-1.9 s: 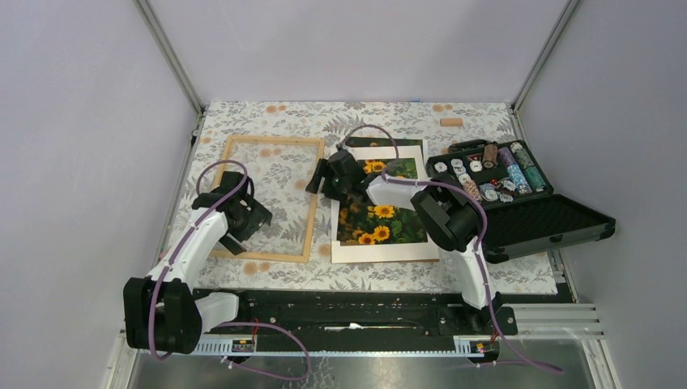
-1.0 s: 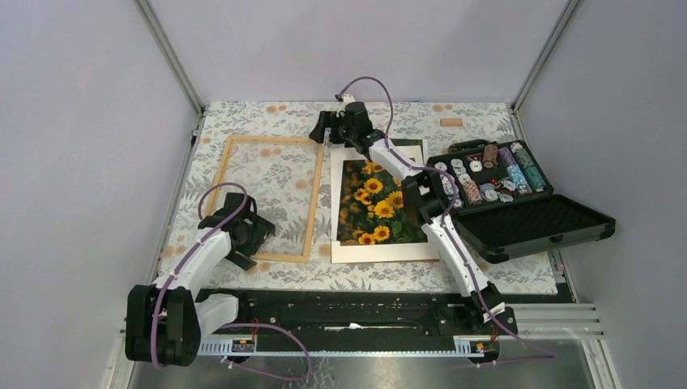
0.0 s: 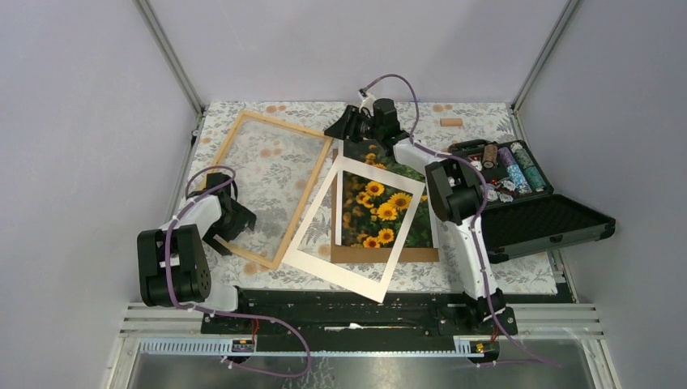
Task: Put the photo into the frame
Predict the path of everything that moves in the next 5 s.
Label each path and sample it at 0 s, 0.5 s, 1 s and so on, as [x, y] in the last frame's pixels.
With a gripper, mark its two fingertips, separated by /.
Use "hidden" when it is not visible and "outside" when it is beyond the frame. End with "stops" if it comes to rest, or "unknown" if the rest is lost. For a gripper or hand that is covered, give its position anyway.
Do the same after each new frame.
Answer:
wooden picture frame: [261, 186] [271, 188] [298, 193] [305, 191] [305, 191] [306, 187] [308, 176] [315, 171] [324, 173] stops
clear glazing sheet: [261, 186] [271, 188] [298, 193] [305, 191] [305, 191] [306, 188] [308, 178] [315, 175] [324, 176] stops
robot's left gripper: [231, 252]/[251, 229] [225, 244]/[247, 223] [232, 211]/[254, 192] [227, 211]/[248, 191] [230, 212]/[252, 192] [236, 221]/[255, 200] [239, 218]/[257, 196] [248, 209]/[263, 186] [259, 192]/[267, 167] [254, 197]/[265, 173] [264, 221]/[276, 197]
robot's right gripper: [323, 134]/[331, 136] [346, 155]/[354, 157] [368, 204]/[385, 208] [369, 204]/[390, 209] [374, 199]/[396, 206] [364, 194]/[383, 202] [365, 173]/[378, 184] [362, 162]/[369, 173] [363, 169]/[370, 179] [374, 176]/[391, 187] [358, 222]/[374, 203]

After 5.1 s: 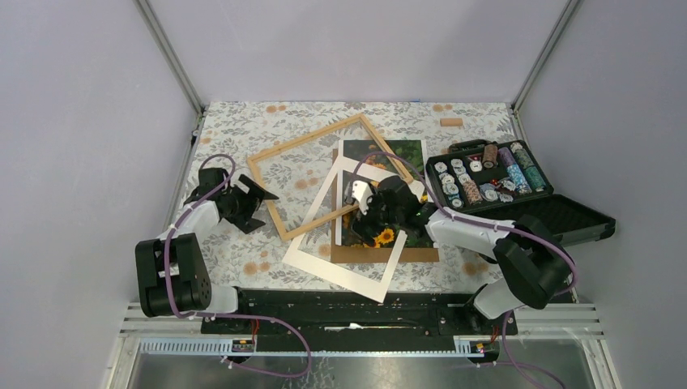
wooden picture frame: [326, 173] [326, 173] [326, 173] [329, 172] [334, 169] [334, 161] [327, 150] [320, 139] [306, 146] [302, 157] [285, 159]
clear glazing sheet: [326, 176] [326, 176] [326, 176] [329, 176] [334, 176] [337, 177] [340, 180] stops
robot's left gripper: [264, 221]/[276, 197] [262, 228]/[276, 204] [265, 230]/[279, 206] [267, 230]/[281, 206] [260, 209]/[274, 186] [269, 190]/[278, 167] [280, 163]/[283, 155] [278, 148]/[280, 145] [262, 167]/[263, 164] [255, 195]/[258, 191] [234, 214]/[239, 210]
robot's right gripper: [353, 233]/[364, 208] [337, 225]/[335, 201] [328, 225]/[325, 208] [322, 221]/[321, 214] [318, 210]/[317, 204] [314, 194]/[314, 187] [313, 182]/[313, 175] [317, 183]/[322, 150] [364, 173]/[390, 161] [390, 160]/[407, 165] [392, 163]/[408, 168]

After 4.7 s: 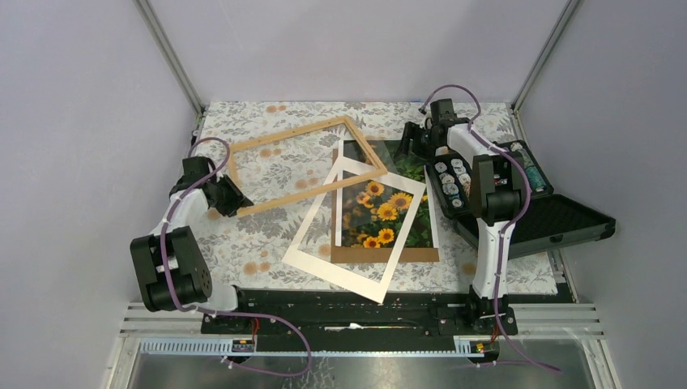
wooden picture frame: [299, 162] [277, 159] [275, 162] stops
robot's left gripper: [247, 208]/[251, 204] [228, 212]/[233, 208] [217, 215]/[235, 198] [331, 209]/[348, 201] [334, 211]/[348, 200] stops
robot's right gripper: [394, 158]/[410, 164] [391, 164]/[406, 169] [389, 164]/[403, 169] [387, 165]/[399, 171] [387, 166]/[397, 171] [387, 176]/[397, 183] [400, 192]/[416, 198] [390, 196]/[405, 202] [397, 197]/[416, 202] [395, 199]/[413, 204] [386, 195]/[401, 204]

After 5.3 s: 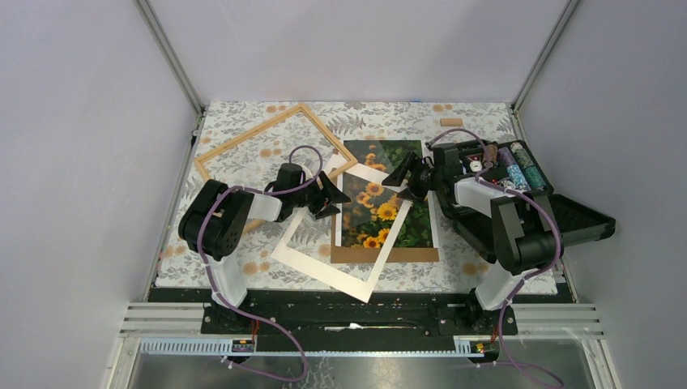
white mat border: [347, 225] [347, 225] [347, 225] [346, 225] [346, 225] [338, 222] [332, 220] stops
robot's right gripper: [383, 182]/[397, 193] [399, 190]/[419, 197] [394, 191]/[412, 199] [386, 195]/[401, 205] [392, 190]/[409, 201] [395, 190]/[413, 198] [385, 192]/[400, 204] [384, 188]/[394, 205] [395, 187]/[411, 200] [389, 187]/[406, 198] [381, 188]/[392, 205]

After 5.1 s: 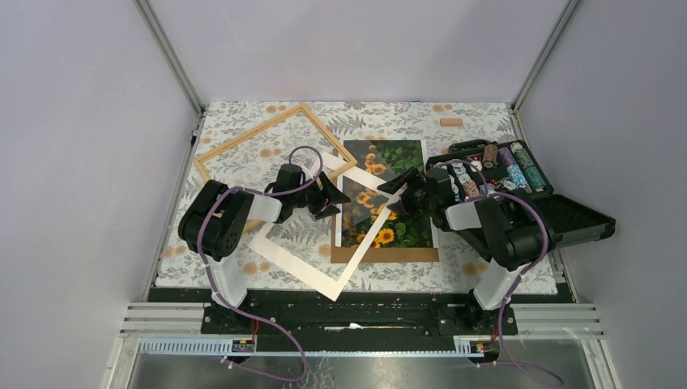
clear glazing sheet: [343, 183] [343, 183] [346, 181] [361, 175] [384, 170] [393, 170] stops
robot's left gripper: [339, 211]/[350, 201] [340, 211]/[350, 201] [332, 215]/[348, 204] [278, 173]/[298, 159] [285, 192]/[308, 190] [291, 190]/[301, 191] [307, 185]/[308, 185] [297, 182]/[317, 185] [288, 185]/[302, 186] [298, 189]/[316, 192] [310, 188]/[313, 189]
robot's right gripper: [379, 187]/[388, 204] [382, 180]/[386, 191] [389, 177]/[389, 178] [411, 160]/[411, 160] [426, 113]/[426, 113] [425, 128]/[425, 128] [432, 122]/[432, 122] stops

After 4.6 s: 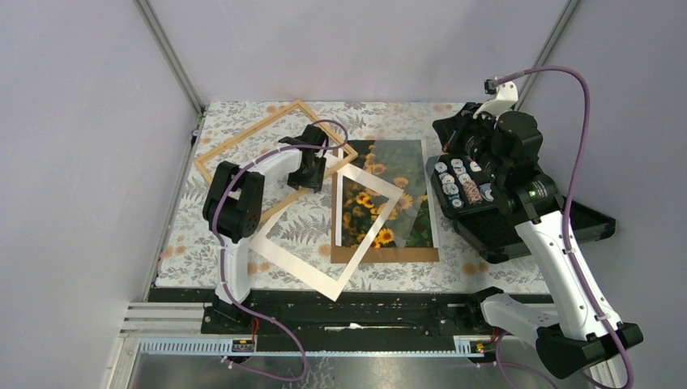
wooden picture frame: [273, 162] [273, 181] [291, 188] [303, 189] stops
white mat border: [327, 220] [335, 219] [343, 218] [346, 220] stops
clear glazing sheet: [395, 170] [397, 170] [401, 169] [404, 163] [377, 164] [350, 178] [359, 187] [364, 191] stops
robot's left gripper: [298, 189]/[314, 192] [317, 188]/[320, 188] [339, 180]/[345, 179] [335, 162]/[356, 155] [300, 142]/[314, 135] [282, 123]/[287, 120] [283, 140]/[290, 126] [323, 171]/[333, 154] [321, 190]/[331, 172] stops
robot's right gripper: [436, 122]/[436, 122] [436, 121]/[436, 121] [435, 114]/[435, 114] [439, 100]/[439, 100] [385, 103]/[385, 103] [393, 105]/[393, 105] [395, 123]/[395, 123] [402, 135]/[402, 135] [396, 152]/[402, 162] [384, 170]/[391, 182] [385, 187]/[387, 189]

